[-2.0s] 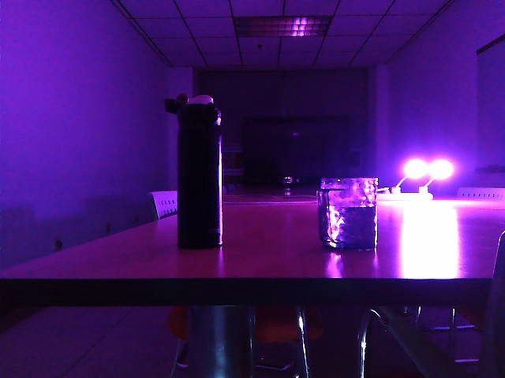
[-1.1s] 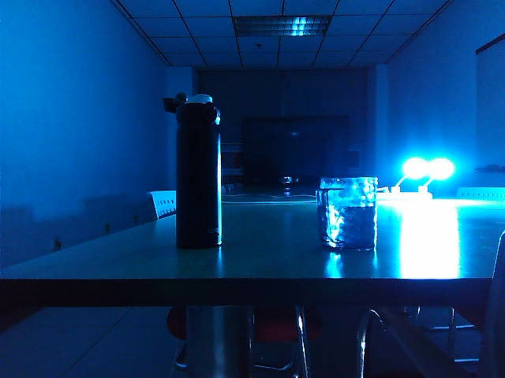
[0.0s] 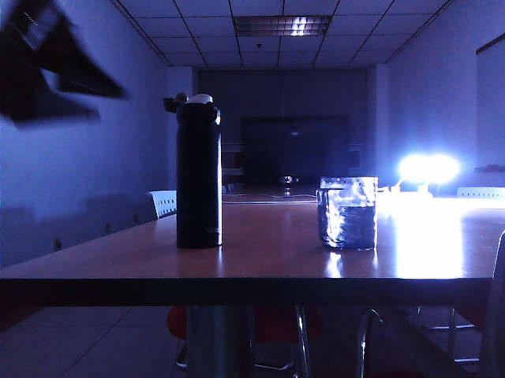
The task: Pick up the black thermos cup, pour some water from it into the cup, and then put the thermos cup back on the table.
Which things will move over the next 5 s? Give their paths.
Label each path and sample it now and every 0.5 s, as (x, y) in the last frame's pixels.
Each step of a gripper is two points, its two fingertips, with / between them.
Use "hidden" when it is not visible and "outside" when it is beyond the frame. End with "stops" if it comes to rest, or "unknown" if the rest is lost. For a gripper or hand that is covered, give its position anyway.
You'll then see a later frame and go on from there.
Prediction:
black thermos cup: (199, 173) (199, 173) (199, 173) (200, 173) (205, 172) (208, 172) (210, 172) (210, 172) (235, 165) (242, 159) (250, 154)
robot's left gripper: (100, 119)/(131, 100) (153, 153)/(195, 143) (178, 175)/(216, 167) (185, 178)/(222, 171) (198, 172)/(234, 165) (200, 180)/(237, 174) (205, 179)/(233, 174) (203, 179)/(232, 175) (213, 168)/(248, 173) (225, 153)/(260, 159) (240, 151)/(275, 163)

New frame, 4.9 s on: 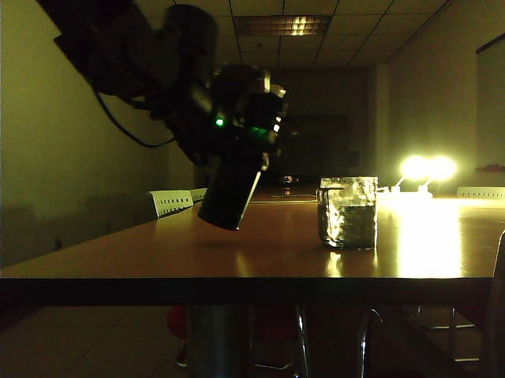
black thermos cup: (245, 156) (260, 149) (265, 157) (269, 159) (272, 159) (275, 159) (278, 158) (279, 158) (274, 162) (272, 164) (275, 159)
robot's left gripper: (231, 151)/(267, 163) (245, 139)/(278, 157) (254, 141)/(284, 165) (256, 140)/(281, 168) (263, 142)/(282, 174) (268, 140)/(283, 175) (269, 141)/(286, 175) (267, 141)/(288, 173) (271, 137)/(283, 173) (269, 143)/(278, 180) (276, 137)/(276, 175)

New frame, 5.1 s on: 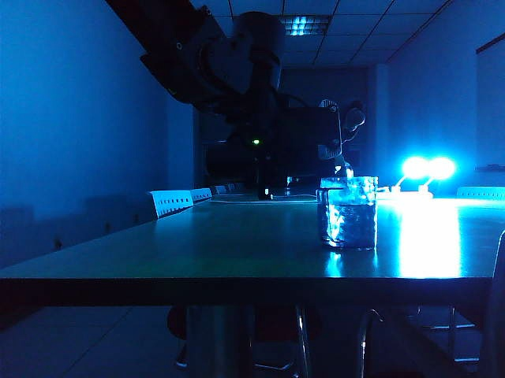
robot's left gripper: (276, 137)/(276, 175) (277, 135)/(275, 173) (278, 134)/(275, 172) (279, 132)/(274, 170) (279, 131)/(274, 169) (279, 130)/(274, 168) (280, 129)/(273, 167) (280, 129)/(273, 167) (280, 129)/(273, 167) (275, 131)/(277, 169) (265, 134)/(283, 167)

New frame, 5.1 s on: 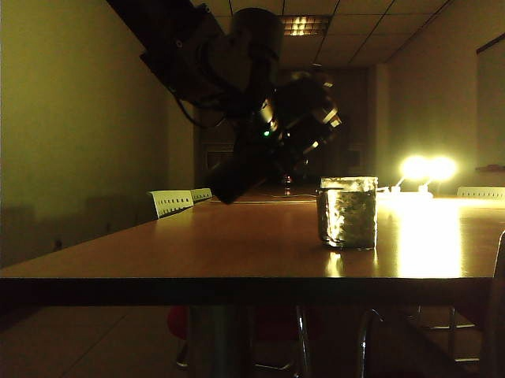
black thermos cup: (275, 150) (271, 148) (271, 147) (261, 135) (246, 126) (231, 133) (230, 143) (234, 159) (232, 173) stops
robot's left gripper: (260, 135)/(282, 165) (251, 133)/(277, 161) (251, 133)/(277, 161) (235, 125)/(270, 142) (229, 123)/(265, 126) (217, 140)/(248, 135) (224, 161)/(253, 156) (223, 168)/(254, 164) (222, 166)/(254, 162) (217, 179)/(256, 174) (201, 151)/(224, 148)

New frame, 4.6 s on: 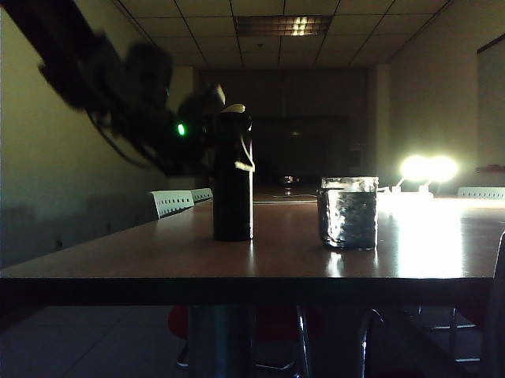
robot's left gripper: (216, 174)/(254, 169) (205, 138)/(212, 137) outside outside (1, 23)/(2, 22) (3, 17)/(4, 16) outside outside outside outside outside

